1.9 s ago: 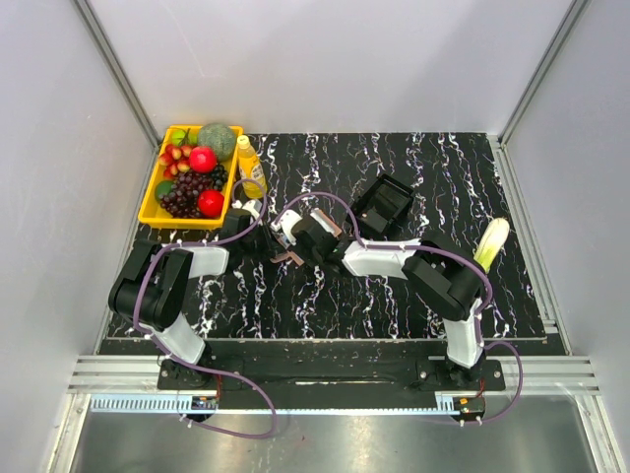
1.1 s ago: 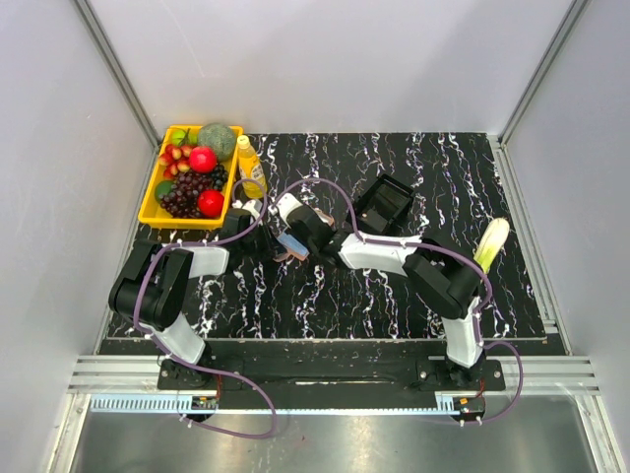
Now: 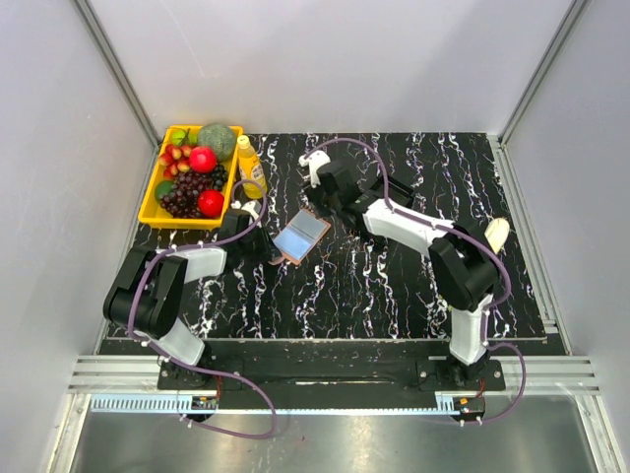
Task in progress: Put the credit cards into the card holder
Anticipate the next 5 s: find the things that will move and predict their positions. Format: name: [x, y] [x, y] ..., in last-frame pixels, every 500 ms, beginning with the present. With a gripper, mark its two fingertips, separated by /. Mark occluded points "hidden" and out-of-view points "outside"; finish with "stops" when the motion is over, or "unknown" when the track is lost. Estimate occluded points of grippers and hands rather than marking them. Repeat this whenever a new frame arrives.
pink card holder with blue sleeves: [301, 236] [301, 236] [301, 236] [305, 245] [308, 251] stops
left gripper: [274, 260]/[278, 255] [274, 260]/[278, 255] [274, 260]/[278, 255] [271, 258]/[275, 254] [270, 256]/[275, 251] [274, 252]/[283, 243] [277, 249]/[288, 239] stops
right gripper: [312, 207]/[322, 214] [303, 204]/[313, 209] [297, 205]/[306, 209] [307, 214]/[316, 219] [320, 213]/[330, 219] [355, 211]/[365, 217] [373, 210]/[384, 217] stops

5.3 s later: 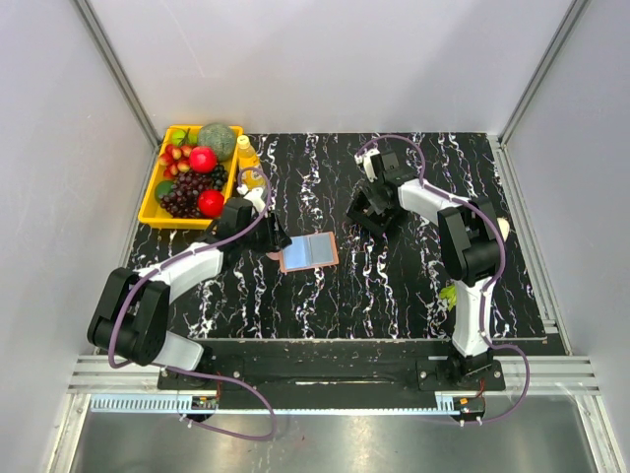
black plastic card box: [379, 206] [379, 206] [379, 205] [375, 226] [370, 235] stops
black credit card: [372, 215] [372, 214] [372, 214] [369, 232] [364, 240] stops
left gripper: [281, 251]/[291, 242] [281, 251]/[292, 243] [281, 251]/[292, 243] [282, 252]/[293, 244] [283, 254]/[295, 247] [285, 256]/[297, 249] [296, 258]/[309, 251] [312, 259]/[321, 249] [334, 258]/[335, 243] [345, 257]/[342, 240] [345, 257]/[342, 240]
right gripper: [373, 210]/[384, 215] [375, 208]/[385, 213] [377, 205]/[388, 210] [380, 221]/[391, 225] [377, 228]/[388, 232] [375, 231]/[387, 235] [374, 229]/[385, 232] stops

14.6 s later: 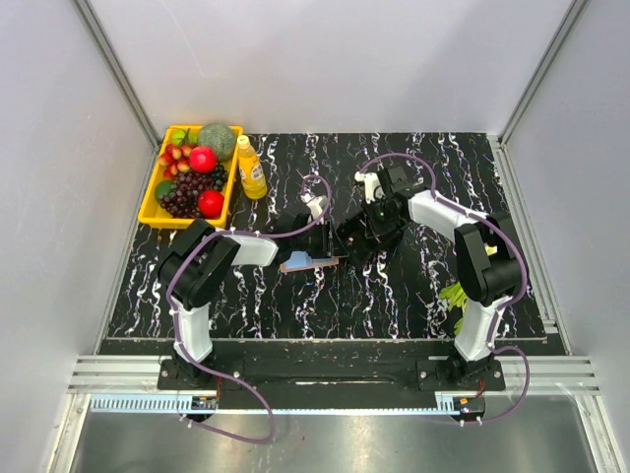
right gripper: [372, 236]/[381, 238] [369, 234]/[378, 237] [368, 231]/[378, 234] [370, 226]/[380, 229] [375, 220]/[384, 223] [375, 219]/[384, 221] [368, 228]/[377, 228] [367, 229]/[376, 229] [364, 235]/[373, 234] [366, 235]/[375, 234] [370, 234]/[378, 232]

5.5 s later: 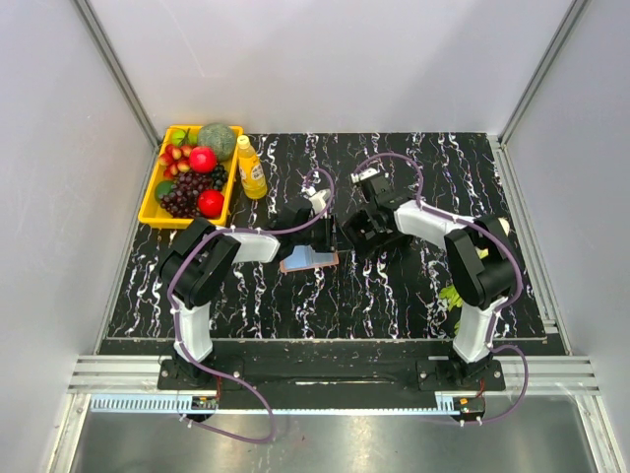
black credit card: [365, 235] [365, 235] [365, 235] [365, 235] [366, 226] [354, 220] [340, 227] [329, 238] [318, 248] stops
left gripper: [350, 250]/[345, 236] [351, 252]/[345, 236] [351, 252]/[345, 236] [351, 252]/[345, 236] [349, 245]/[344, 231] [324, 250]/[328, 238] [305, 256]/[313, 245] [295, 257]/[303, 248] [285, 258]/[293, 250] stops
right gripper: [373, 233]/[381, 231] [375, 232]/[383, 231] [371, 234]/[378, 234] [369, 234]/[376, 234] [371, 223]/[376, 225] [360, 221]/[363, 224] [346, 227]/[348, 231] [334, 235]/[336, 239] [322, 242]/[324, 246] stops

